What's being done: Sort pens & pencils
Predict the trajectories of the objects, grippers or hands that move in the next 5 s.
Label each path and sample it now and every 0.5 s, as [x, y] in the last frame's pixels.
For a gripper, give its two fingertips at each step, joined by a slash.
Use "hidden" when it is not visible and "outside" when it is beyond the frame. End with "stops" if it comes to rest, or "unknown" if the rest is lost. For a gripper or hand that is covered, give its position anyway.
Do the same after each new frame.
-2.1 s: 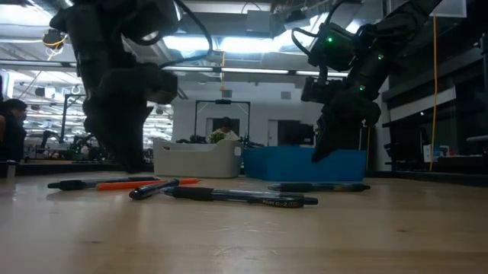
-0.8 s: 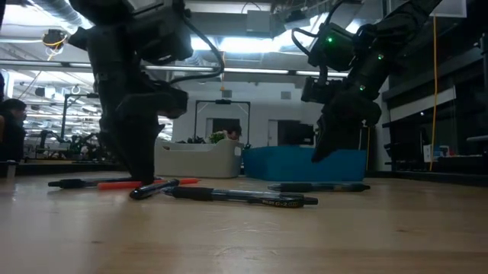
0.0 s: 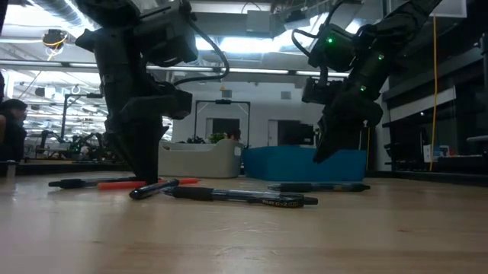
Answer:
red pencil: [149, 183] [153, 183] [153, 183] [153, 180] [154, 173] [165, 152] [184, 121] [207, 95] [223, 81] [238, 57] [246, 54]
robot's left gripper: [140, 195]/[143, 196] [141, 196]/[141, 196] [141, 195]/[142, 195] [143, 191]/[144, 191] [144, 180]/[144, 180] [158, 157]/[158, 156] [182, 116]/[183, 116] [202, 99]/[202, 99] [227, 80]/[227, 80] [238, 61]/[238, 61] [243, 57]/[243, 56]
robot's right gripper: [315, 163]/[314, 163] [315, 163]/[314, 163] [315, 163]/[314, 163] [315, 163]/[314, 163] [316, 163]/[314, 163] [316, 163]/[315, 163] [316, 163]/[315, 163] [308, 155]/[306, 154] [330, 86]/[328, 87] [369, 43]/[362, 47] [340, 46]/[336, 50]

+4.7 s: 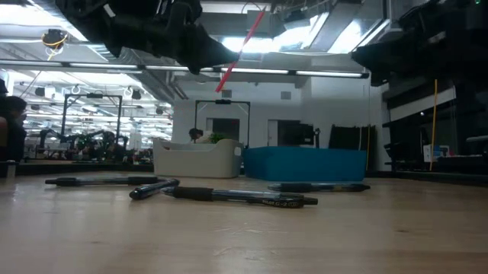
red pencil: [242, 51] [249, 56] [250, 52] [250, 51] [251, 51] [251, 51] [251, 51] [251, 52] [253, 60] [263, 74] [270, 87]
robot's left gripper: [237, 57]/[237, 57] [246, 63]/[246, 63] [246, 60]/[246, 60] [246, 60]/[246, 60] [247, 59]/[246, 59] [247, 60]/[247, 60] [247, 58]/[247, 58] [247, 60]/[247, 59] [246, 68]/[245, 66] [232, 89]/[232, 87] [225, 99]/[224, 97]
robot's right gripper: [357, 50]/[352, 54] [312, 48]/[309, 51] [272, 44]/[269, 50] [264, 34]/[261, 40] [263, 23]/[260, 30] [260, 22]/[258, 28] [257, 13]/[257, 14] [256, 16]/[255, 17] [256, 29]/[255, 30] [263, 47]/[263, 48] [268, 64]/[268, 64]

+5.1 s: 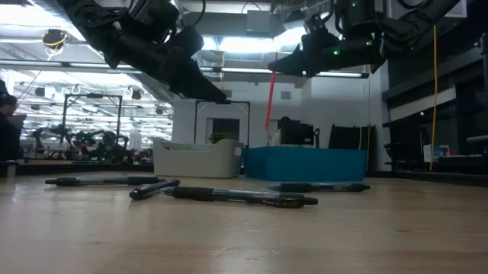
red pencil: [271, 90] [282, 104] [295, 111] [302, 117] [307, 122] [310, 129] [306, 137] hidden hidden hidden hidden
robot's left gripper: [224, 99]/[224, 98] [224, 99]/[224, 98] [224, 99]/[224, 98] [224, 100]/[224, 98] [224, 99]/[224, 98] [224, 99]/[224, 98] [224, 99]/[224, 98] [224, 100]/[224, 98] [224, 100]/[224, 98] [218, 109]/[217, 108] [205, 115]/[203, 114]
robot's right gripper: [269, 67]/[269, 67] [277, 84]/[278, 84] [285, 89]/[286, 88] [297, 97]/[297, 97] [293, 100]/[293, 100] [292, 121]/[292, 121] [288, 135]/[288, 135] [287, 133]/[286, 134] [284, 132]/[283, 133] [290, 134]/[290, 135] [296, 133]/[294, 134]

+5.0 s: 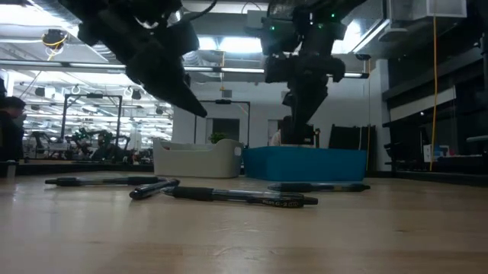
black pen: [319, 187] [319, 187] [319, 187] [319, 187] [319, 187] [320, 187] [322, 188] [323, 188] [325, 189] [323, 184] [315, 161]
robot's left gripper: [205, 115]/[203, 114] [182, 116]/[178, 116] [171, 116]/[166, 116] [165, 122]/[160, 123] [162, 125]/[157, 125] [162, 125]/[156, 126] [162, 125]/[156, 126] [162, 125]/[156, 126] [181, 107]/[178, 109] [175, 81]/[172, 79] [163, 79]/[158, 77]
robot's right gripper: [296, 133]/[294, 134] [312, 127]/[308, 129] [326, 145]/[322, 145] [322, 157]/[318, 157] [315, 155]/[312, 156] [317, 156]/[312, 156] [324, 188]/[317, 185] [330, 210]/[324, 206] [329, 209]/[327, 208] [328, 209]/[326, 208] [309, 180]/[308, 179]

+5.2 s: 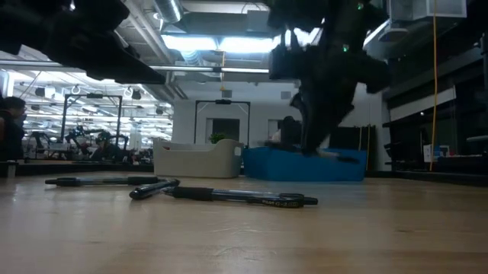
black pen: [311, 152] [307, 87] [313, 81] [312, 72] [310, 59] [295, 61] [260, 65] [233, 67] [226, 67] stops
robot's left gripper: [164, 80]/[160, 79] [167, 78]/[163, 76] [168, 69]/[164, 66] [170, 67]/[167, 65] [191, 57]/[189, 54] [207, 61]/[206, 58] [219, 62]/[218, 59] [219, 63]/[218, 59] [219, 63]/[218, 59] [223, 51]/[222, 47] [225, 50]/[224, 45]
robot's right gripper: [304, 156]/[303, 156] [301, 90]/[301, 91] [310, 82]/[309, 82] [310, 65]/[310, 66] [308, 52]/[308, 54] [295, 54]/[294, 55] [257, 61]/[257, 62] [227, 68]/[226, 69] [223, 64]/[223, 65] [221, 57]/[221, 57] [221, 59]/[221, 60]

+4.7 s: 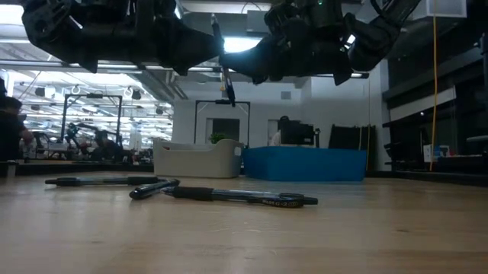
black pen: [224, 63] [224, 63] [225, 67] [223, 77] [216, 81] [207, 89] [199, 101] [194, 109] [190, 118] [192, 135] [194, 144]
robot's left gripper: [225, 49]/[223, 44] [225, 48]/[224, 47] [225, 53]/[225, 52] [224, 69]/[224, 69] [220, 73]/[220, 73] [208, 83]/[209, 82] [200, 90]/[201, 90] [198, 103]/[198, 103] [196, 108]/[196, 108] [201, 128]/[201, 128] [195, 148]/[195, 148]
robot's right gripper: [221, 59]/[221, 60] [221, 59]/[221, 60] [222, 65]/[221, 66] [226, 83]/[224, 89] [238, 107]/[236, 113] [258, 92]/[256, 99] [267, 97]/[263, 104] stops

